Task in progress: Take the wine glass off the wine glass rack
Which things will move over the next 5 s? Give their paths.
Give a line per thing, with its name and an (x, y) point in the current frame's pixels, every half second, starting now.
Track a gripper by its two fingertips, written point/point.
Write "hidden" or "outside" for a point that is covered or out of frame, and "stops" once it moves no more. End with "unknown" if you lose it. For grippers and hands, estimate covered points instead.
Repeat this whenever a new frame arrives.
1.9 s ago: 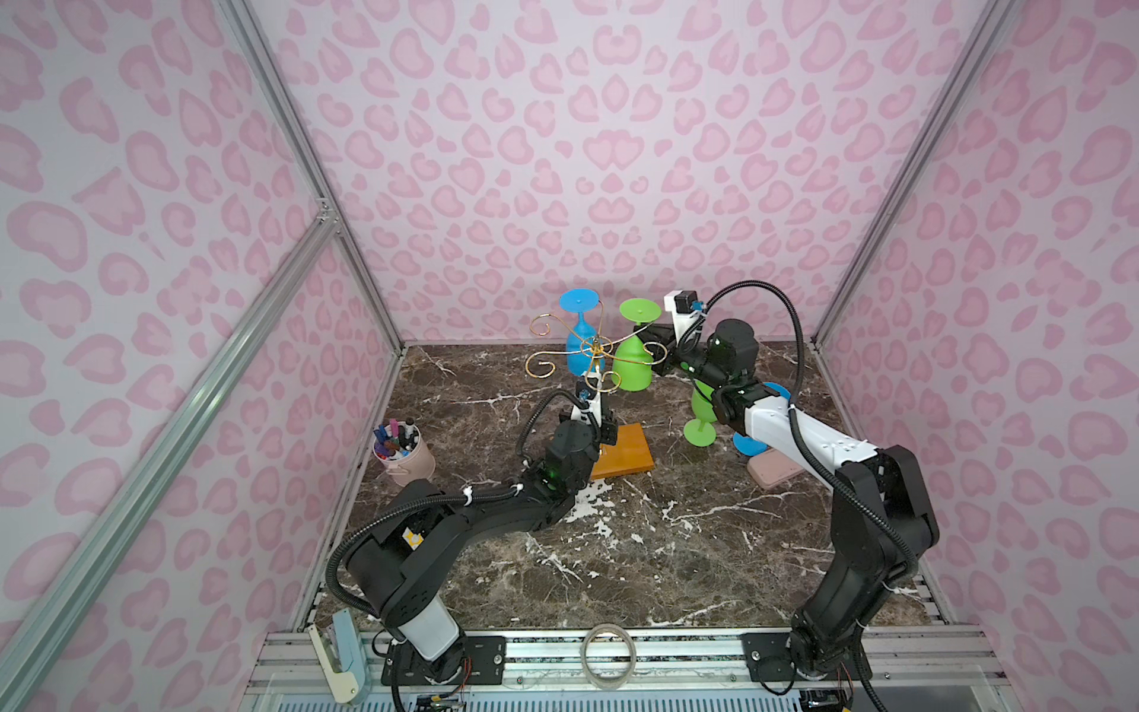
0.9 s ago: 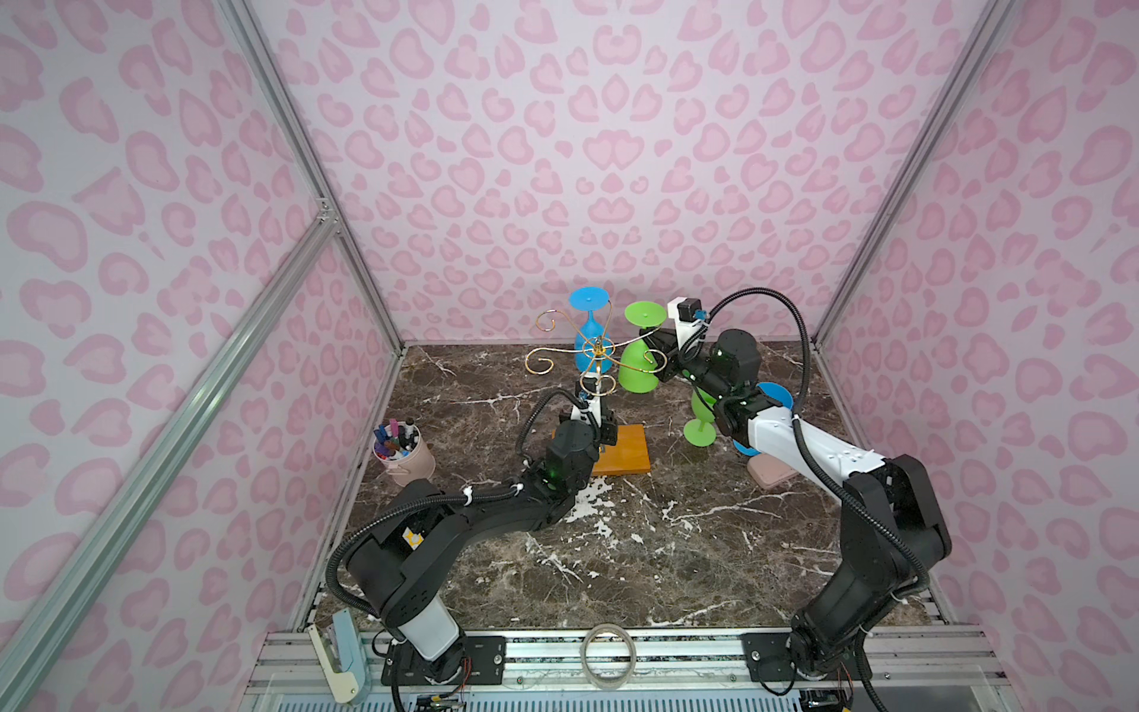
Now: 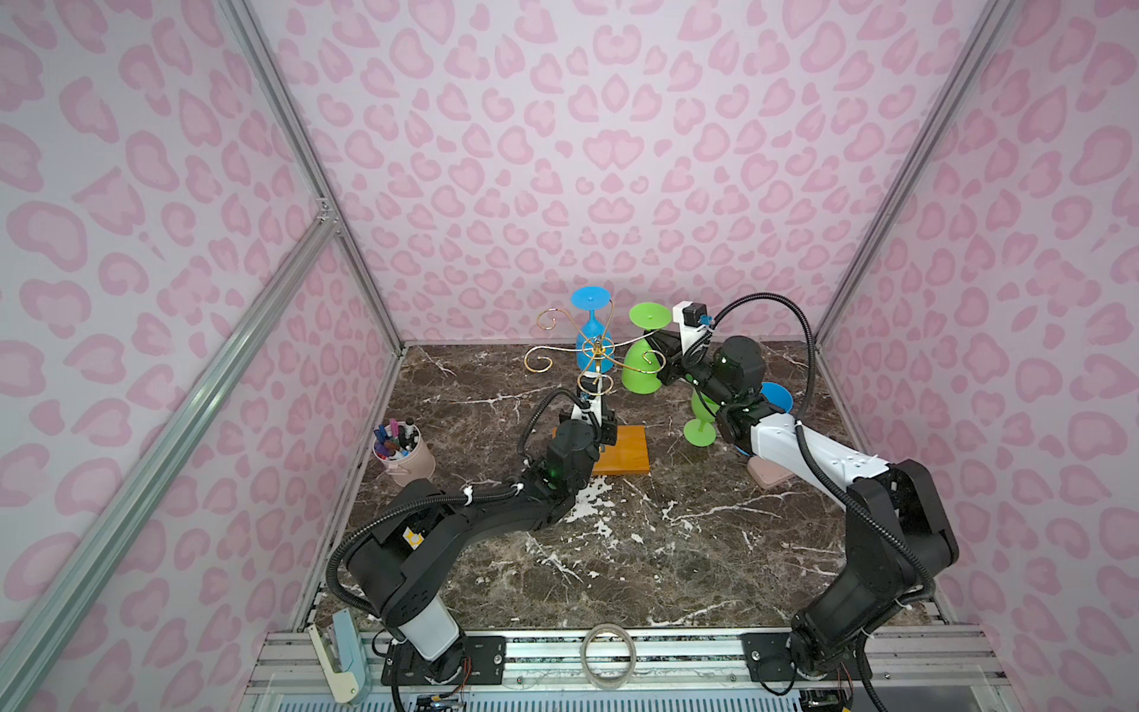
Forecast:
green wine glass: (644, 351) (646, 351) (644, 354) (636, 353) (632, 350) (632, 345) (642, 340) (657, 340) (667, 340) (673, 339) (678, 340)
robot's left gripper: (600, 389)/(606, 391) (600, 389)/(606, 390) (600, 388)/(606, 389) (600, 388)/(606, 389) (600, 388)/(606, 389) (600, 388)/(606, 389) (601, 388)/(606, 389) (600, 386)/(614, 389) (592, 387)/(627, 393) (587, 389)/(633, 398) (585, 394)/(631, 403)
robot's right gripper: (646, 333)/(647, 332) (648, 334)/(650, 333) (646, 337)/(648, 335) (635, 337)/(637, 336) (630, 333)/(631, 332) (633, 326)/(635, 325) (644, 321)/(645, 320) (661, 322)/(662, 321) (670, 320)/(672, 319) (677, 319)/(679, 318) (681, 321)/(683, 320)

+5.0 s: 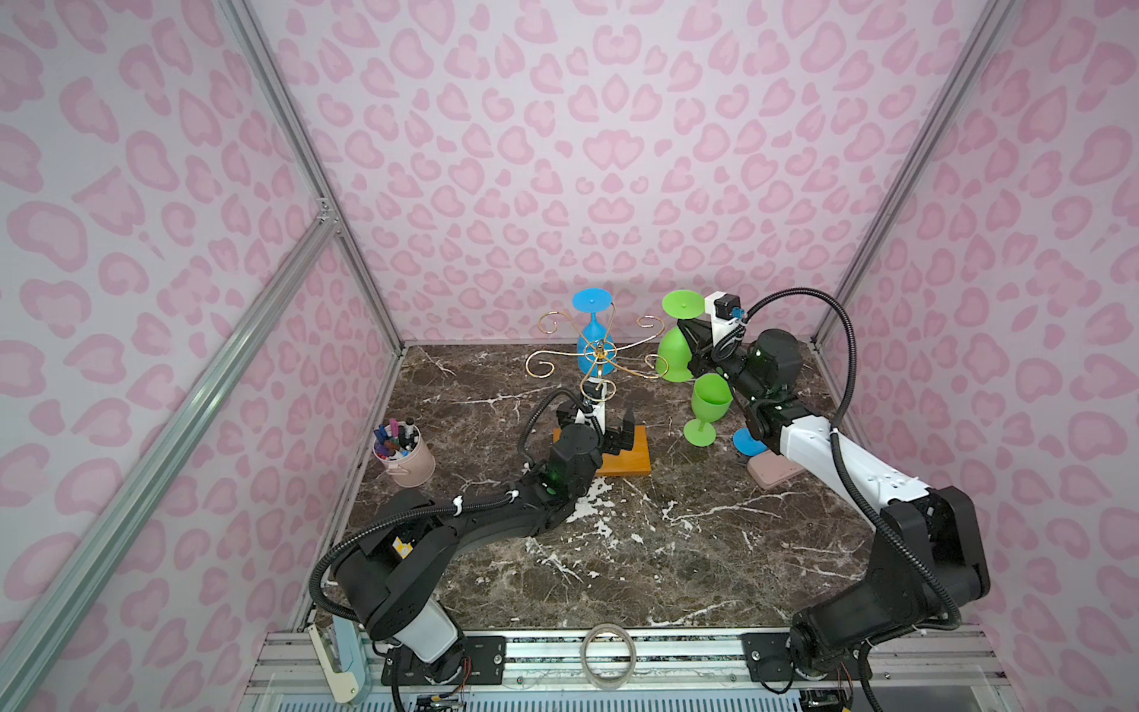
green wine glass: (678, 340) (685, 340) (687, 342) (683, 344) (684, 343) (692, 341) (703, 354) (690, 384) (672, 411) (653, 438) (639, 456)
robot's left gripper: (585, 394)/(631, 403) (584, 396)/(630, 407) (584, 398)/(630, 408) (583, 402)/(628, 411) (580, 412)/(625, 423) (572, 410)/(618, 422) (555, 420)/(602, 434) (510, 400)/(556, 415) (511, 388)/(530, 390) (546, 395)/(548, 390) (584, 424)/(581, 414)
robot's right gripper: (681, 321)/(683, 320) (688, 322)/(690, 321) (689, 323)/(691, 322) (687, 325)/(689, 324) (687, 325)/(689, 324) (695, 319)/(697, 318) (707, 334)/(709, 332) (689, 372)/(691, 371) (675, 401)/(677, 399) (648, 428)/(650, 425) (634, 455)/(634, 452)

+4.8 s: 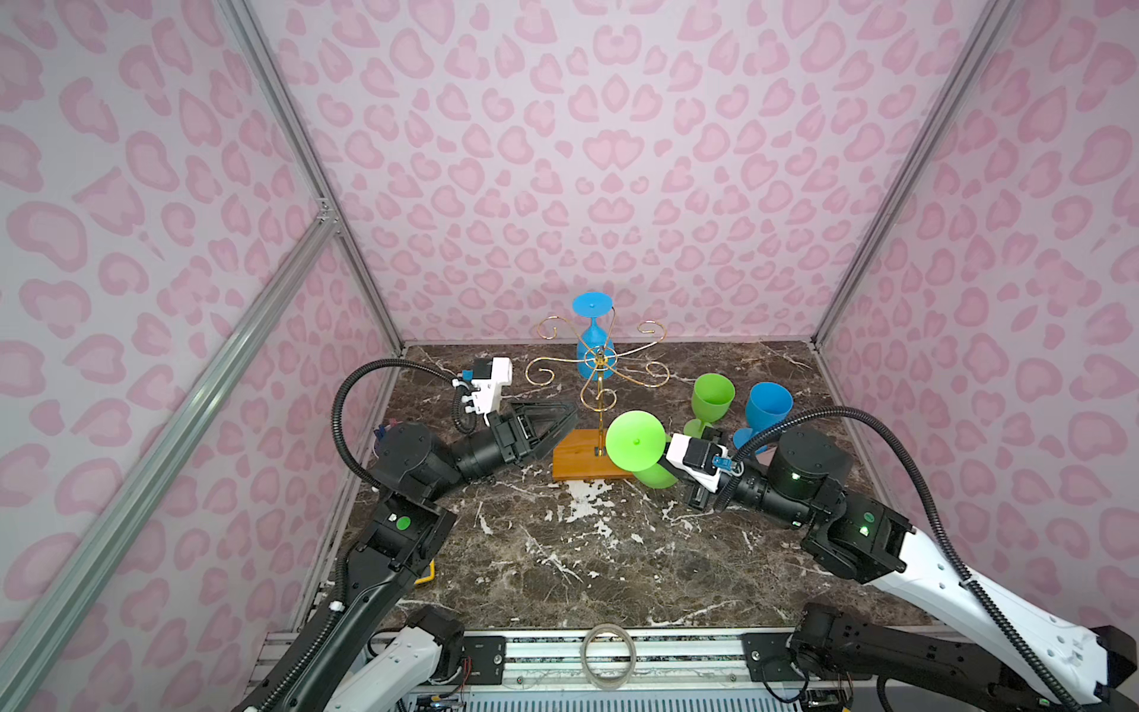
green wine glass: (644, 452) (630, 461) (619, 459) (614, 450) (609, 450) (604, 427) (598, 412) (600, 409) (606, 410) (613, 409) (620, 407)
robot's left gripper: (577, 416)/(575, 405) (594, 439)/(592, 429) (603, 450)/(602, 443) (605, 458)/(605, 454) (606, 459)/(606, 458) (592, 445)/(592, 444) (574, 445)/(572, 446) (574, 448)/(572, 450) (574, 453)/(572, 454) (580, 444)/(578, 445) (583, 430)/(581, 432)
robot's right gripper: (639, 448)/(640, 445) (626, 460)/(627, 457) (617, 458)/(617, 456) (611, 448)/(612, 446) (610, 450)/(612, 443) (687, 428)/(698, 405) (692, 424)/(692, 403) (674, 420)/(670, 400) (671, 418)/(663, 397) (655, 419)/(651, 409) (665, 420)/(664, 417)

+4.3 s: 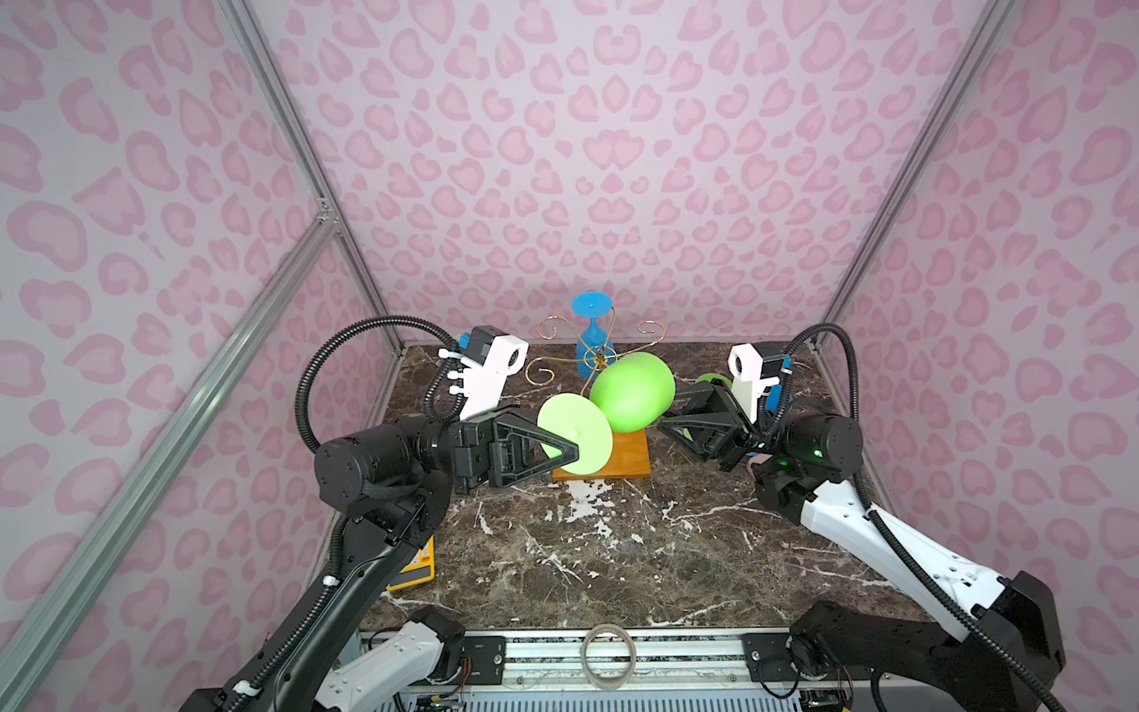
green wine glass: (610, 409) (617, 407) (624, 406) (635, 398) (665, 361) (714, 317) (758, 326) (765, 409) (733, 438) (721, 451) (715, 461)
robot's left gripper: (579, 449)/(577, 450) (580, 436)/(578, 437) (584, 432)/(580, 436) (589, 422)/(573, 442) (582, 425)/(559, 466) (555, 416)/(556, 468) (484, 390)/(528, 418) (448, 377)/(503, 385) stops
robot's right gripper: (660, 421)/(651, 401) (660, 423)/(659, 420) (669, 422)/(668, 419) (675, 430)/(674, 427) (685, 413)/(685, 411) (730, 345)/(730, 344) (754, 355)/(755, 354) (745, 429)/(746, 428) (728, 461)/(729, 460) (712, 459)/(713, 459) (700, 466)/(701, 465)

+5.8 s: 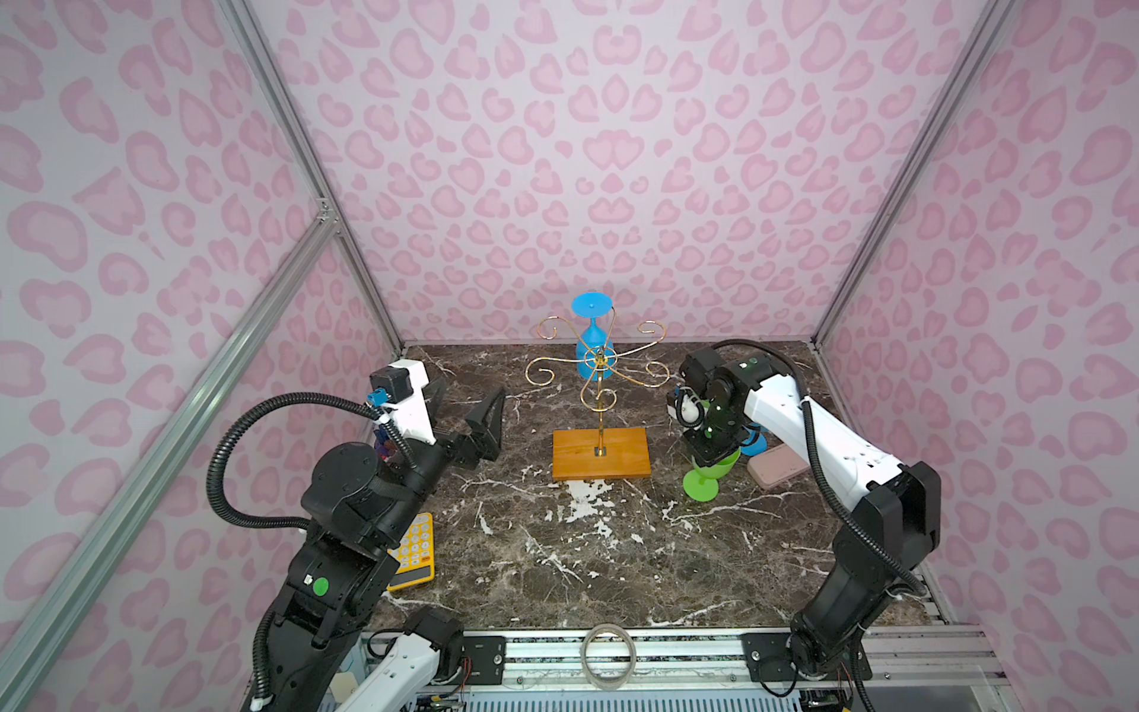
robot's left gripper: (446, 379)/(502, 388) (447, 378)/(502, 385) (449, 364)/(503, 362) (480, 389)/(525, 383) (488, 379)/(517, 365) (477, 371)/(505, 355) (487, 372)/(511, 358) (528, 391)/(543, 375) (539, 376)/(548, 366) (544, 370)/(548, 365) (546, 366)/(548, 362)
robot's right gripper: (700, 464)/(707, 460) (704, 437)/(717, 429) (707, 400)/(742, 387) (688, 351)/(720, 344) (685, 394)/(714, 380) (629, 438)/(658, 423) (643, 410)/(673, 402) (707, 376)/(738, 376) (688, 371)/(717, 367) (670, 365)/(696, 357) (664, 358)/(686, 348)

